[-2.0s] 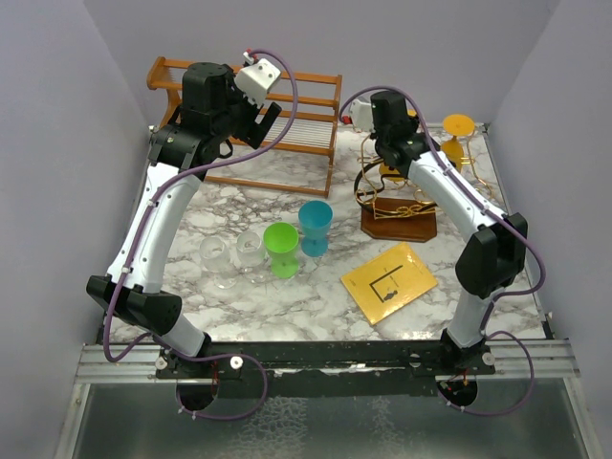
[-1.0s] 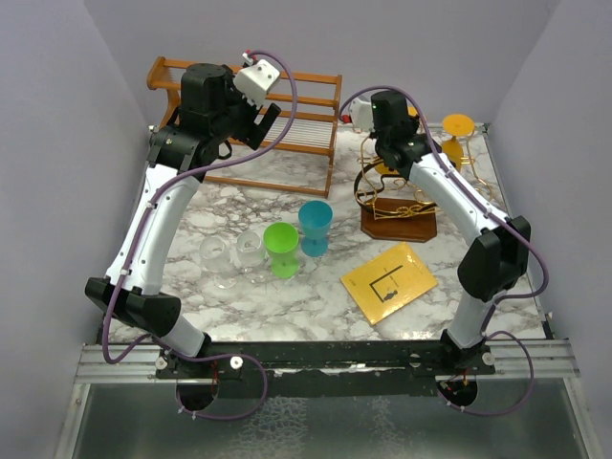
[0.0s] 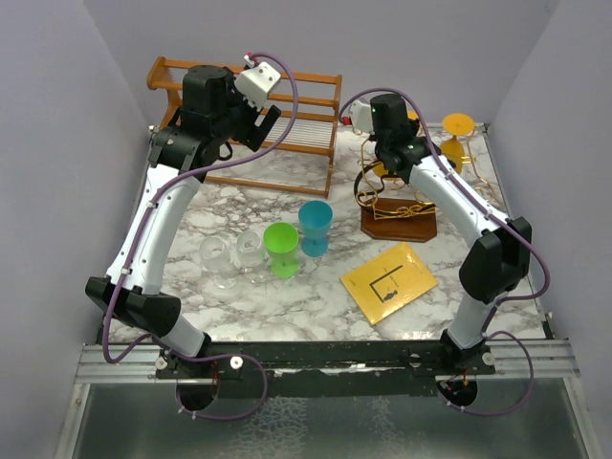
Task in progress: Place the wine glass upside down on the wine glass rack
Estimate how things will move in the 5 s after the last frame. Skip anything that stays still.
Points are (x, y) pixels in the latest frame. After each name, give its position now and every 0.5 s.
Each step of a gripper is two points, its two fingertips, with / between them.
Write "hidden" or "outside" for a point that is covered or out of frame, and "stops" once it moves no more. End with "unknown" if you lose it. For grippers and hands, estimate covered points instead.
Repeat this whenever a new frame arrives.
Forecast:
green wine glass: (282, 248) (282, 248) (282, 248) (282, 248) (282, 248) (282, 248) (282, 248) (282, 248) (278, 230) (277, 180) (290, 136)
robot's left gripper: (236, 103)/(265, 126) (236, 103)/(265, 126) (236, 105)/(265, 128) (237, 107)/(265, 131) (251, 143)/(274, 167) (273, 204)/(283, 225) (280, 223)/(284, 235) (280, 228)/(280, 229) (276, 213)/(276, 213) (272, 164)/(272, 164) (279, 114)/(280, 115)
robot's right gripper: (411, 124)/(412, 121) (408, 127)/(411, 122) (402, 129)/(407, 122) (386, 129)/(393, 119) (369, 131)/(380, 119) (376, 122)/(392, 107) (387, 128)/(403, 113) (386, 132)/(402, 117) (387, 134)/(403, 119) (387, 139)/(404, 123) (368, 131)/(383, 114)

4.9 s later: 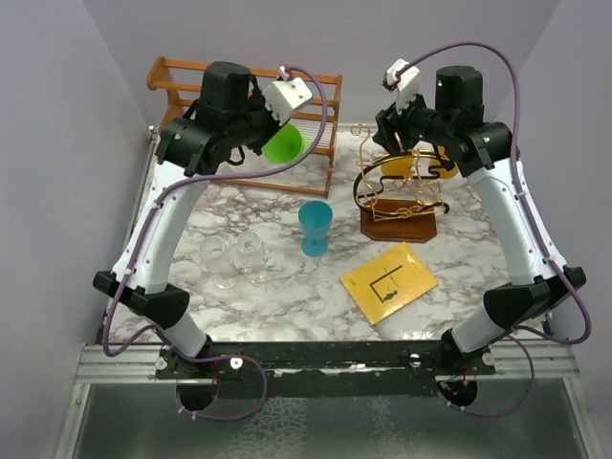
green wine glass: (284, 143) (316, 105) (329, 92) (332, 93) (338, 93) (362, 98) (398, 146) (426, 207) (438, 225) (446, 214) (453, 208)
robot's left gripper: (275, 127)/(275, 128) (298, 77)/(298, 78) (303, 75)/(304, 76) (305, 77)/(306, 77) (305, 78)/(306, 78) (285, 64)/(318, 94) (272, 70)/(308, 98) (263, 99)/(297, 125) (255, 101)/(288, 124) (261, 102)/(293, 125) (262, 103)/(294, 125)
robot's right gripper: (373, 137)/(389, 121) (358, 110)/(374, 99) (364, 101)/(374, 97) (364, 102)/(369, 100) (365, 101)/(366, 101) (400, 104)/(401, 104) (454, 113)/(455, 111) (470, 183)/(472, 181) (476, 194)/(476, 192) (480, 179)/(480, 178) (491, 173)/(492, 172)

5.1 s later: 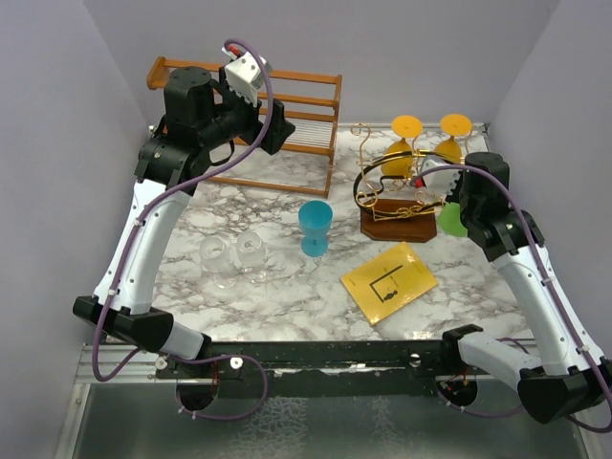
green wine glass: (454, 208) (463, 211) (460, 220) (457, 224) (454, 224) (454, 225) (459, 218) stops
robot's left gripper: (263, 104)/(294, 126) (261, 103)/(292, 125) (261, 102)/(292, 124) (261, 103)/(292, 124) (261, 104)/(292, 125) (262, 105)/(292, 126) (266, 121)/(294, 142) (278, 160)/(299, 182) (300, 190)/(313, 208) (313, 208)/(316, 213) (313, 208)/(313, 209)
robot's right gripper: (494, 174)/(494, 173) (504, 179)/(505, 178) (502, 188)/(503, 187) (493, 191)/(494, 189) (484, 194)/(486, 188) (474, 197)/(479, 186) (456, 203)/(466, 184) (432, 195)/(449, 168) (425, 174)/(450, 150) (430, 172)/(456, 148) (429, 173)/(457, 148)

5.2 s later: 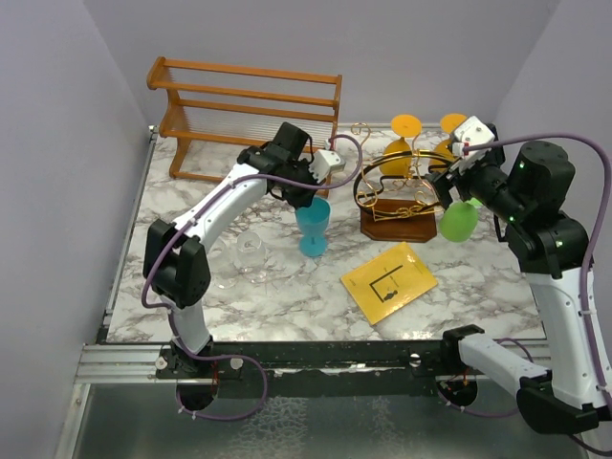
blue wine glass: (313, 224) (301, 188) (293, 148) (313, 124) (326, 125) (332, 127) (336, 132) (344, 142) (357, 161) (369, 206) (383, 235)
robot's left gripper: (310, 205)/(310, 205) (297, 170)/(297, 171) (281, 128)/(282, 129) (293, 105)/(294, 105) (306, 106)/(307, 107) (311, 106)/(312, 107) (315, 113)/(319, 117) (303, 124)/(319, 144) (271, 119)/(299, 150) (264, 121)/(295, 151) (265, 125)/(295, 154)
robot's right gripper: (427, 172)/(459, 144) (423, 172)/(459, 143) (406, 159)/(441, 130) (384, 150)/(414, 127) (368, 141)/(380, 131) (369, 135)/(370, 135) (374, 134)/(374, 134) (386, 129)/(387, 129) (399, 134)/(400, 133) (404, 168)/(404, 166) (413, 192)/(413, 190)

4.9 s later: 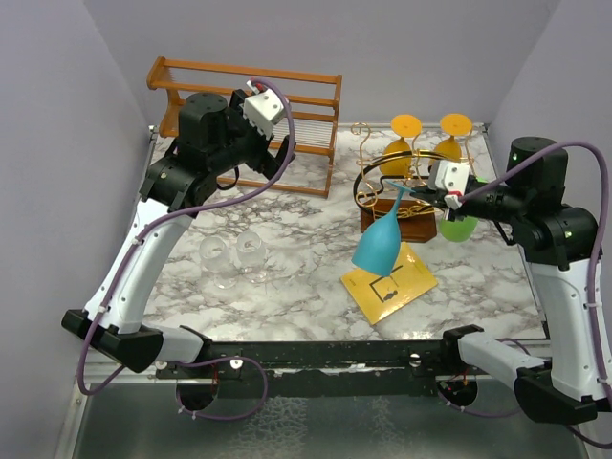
blue wine glass: (382, 235) (393, 231) (397, 226) (396, 219) (400, 211) (404, 211) (413, 211) (415, 221) (407, 227) stops
robot's right gripper: (411, 191)/(412, 189) (421, 191)/(421, 189) (420, 190)/(421, 188) (420, 183)/(420, 181) (423, 177)/(423, 175) (428, 177)/(429, 176) (439, 177)/(440, 175) (441, 187)/(441, 185) (429, 191)/(429, 189) (425, 192)/(427, 188) (424, 196)/(425, 191)

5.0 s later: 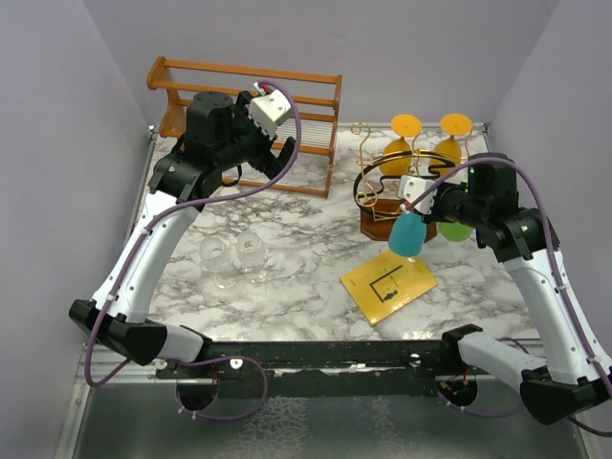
clear wine glass: (251, 255) (251, 255) (251, 255) (251, 255) (251, 255) (251, 255) (261, 230) (271, 204) (289, 163) (315, 138) (321, 135)
robot's left gripper: (268, 127)/(296, 157) (269, 128)/(296, 158) (268, 131)/(296, 161) (267, 140)/(291, 173) (250, 198)/(263, 235) (244, 221)/(251, 241) (248, 234)/(249, 238) (261, 206)/(261, 208) (269, 144)/(271, 146) (291, 125)/(292, 126) (296, 126)/(298, 127)
robot's right gripper: (424, 196)/(425, 191) (420, 201)/(423, 189) (418, 204)/(422, 190) (404, 226)/(412, 190) (393, 231)/(399, 190) (392, 231)/(398, 189) (392, 232)/(399, 190) (393, 201)/(412, 165) (380, 161)/(404, 131) (359, 142)/(376, 129) (361, 137)/(365, 136)

